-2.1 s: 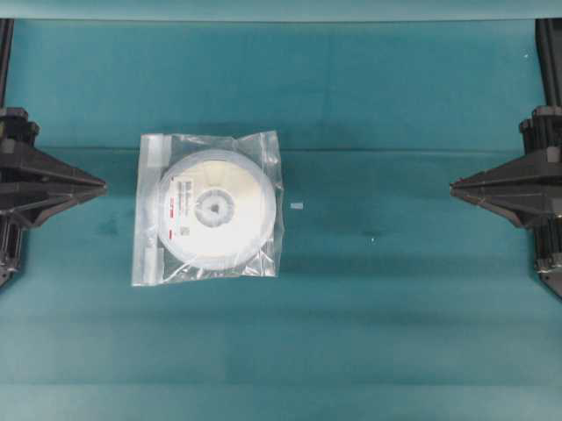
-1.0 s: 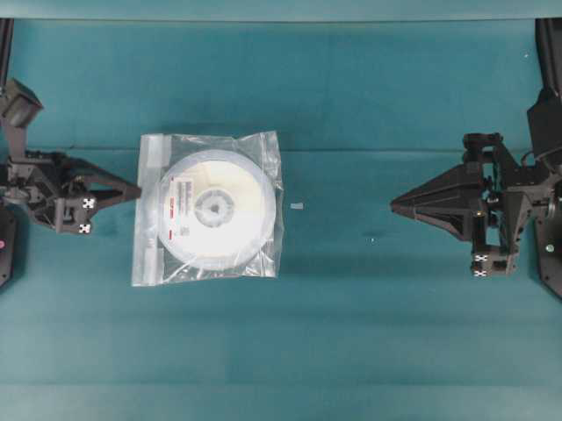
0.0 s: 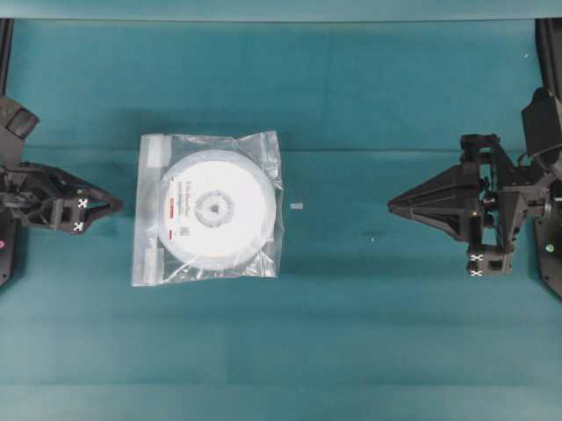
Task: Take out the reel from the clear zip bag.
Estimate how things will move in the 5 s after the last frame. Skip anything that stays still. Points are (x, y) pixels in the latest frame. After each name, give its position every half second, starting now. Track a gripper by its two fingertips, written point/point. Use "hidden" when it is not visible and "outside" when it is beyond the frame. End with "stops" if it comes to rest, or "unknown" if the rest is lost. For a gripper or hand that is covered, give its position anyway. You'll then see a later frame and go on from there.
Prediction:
robot's left gripper: (103, 182)/(128, 204) (104, 181)/(126, 199) (125, 183)/(149, 199) (131, 183)/(155, 198) (136, 182)/(160, 197) (145, 184)/(158, 192) (154, 188)/(154, 188) stops
robot's right gripper: (395, 204)/(395, 202) (396, 204)/(396, 202) (395, 204)/(395, 202) (396, 204)/(396, 201) (396, 203)/(396, 201) (396, 203)/(396, 201) (396, 194)/(396, 192) (373, 208)/(392, 189) (316, 209)/(344, 195) (279, 207)/(310, 194) (263, 205)/(295, 193)

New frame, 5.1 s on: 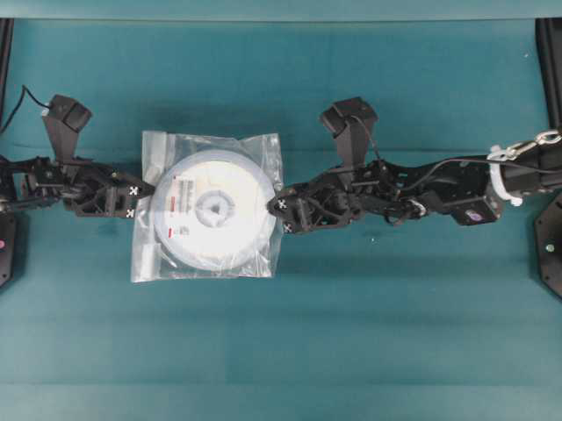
white component reel: (215, 210) (215, 210) (215, 210) (213, 211) (211, 214) (212, 215) (224, 213) (246, 210) (279, 212) (322, 220) (354, 226)
robot's right gripper: (259, 205)/(292, 193) (251, 205)/(284, 195) (245, 204)/(279, 195) (241, 203)/(272, 195) (263, 207)/(269, 206) (267, 207)/(274, 206) (271, 209)/(277, 208) (304, 207)/(310, 206) (343, 211)/(349, 211) (383, 219)/(389, 219) (417, 218)/(420, 218)

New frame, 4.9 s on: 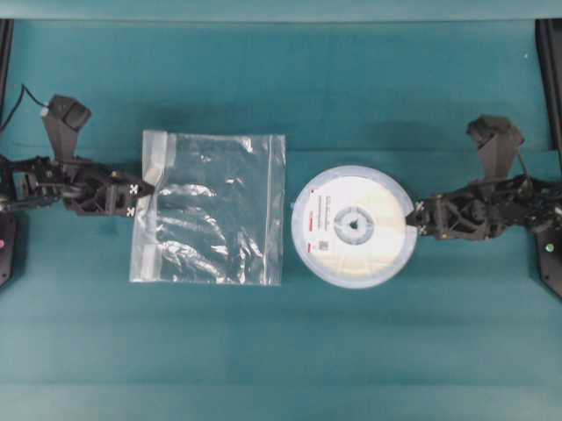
clear zip bag: (210, 209) (209, 208) (208, 208) (206, 208) (207, 209) (212, 213) (215, 212) (221, 213) (227, 214) stops
robot's left gripper: (153, 188)/(153, 188) (153, 188)/(153, 188) (153, 188)/(153, 188) (152, 187)/(152, 187) (153, 185)/(154, 186) (139, 187)/(169, 199) (141, 183)/(168, 198) (125, 157)/(144, 184) (108, 150)/(116, 187) (105, 167)/(102, 226) (91, 179)/(80, 246)
robot's right gripper: (413, 220)/(417, 220) (416, 213)/(420, 213) (413, 208)/(416, 208) (390, 198)/(424, 200) (388, 188)/(418, 186) (392, 181)/(418, 171) (400, 180)/(422, 165) (413, 182)/(431, 162) (418, 204)/(431, 167) (415, 220)/(421, 165) (440, 209)/(441, 146)

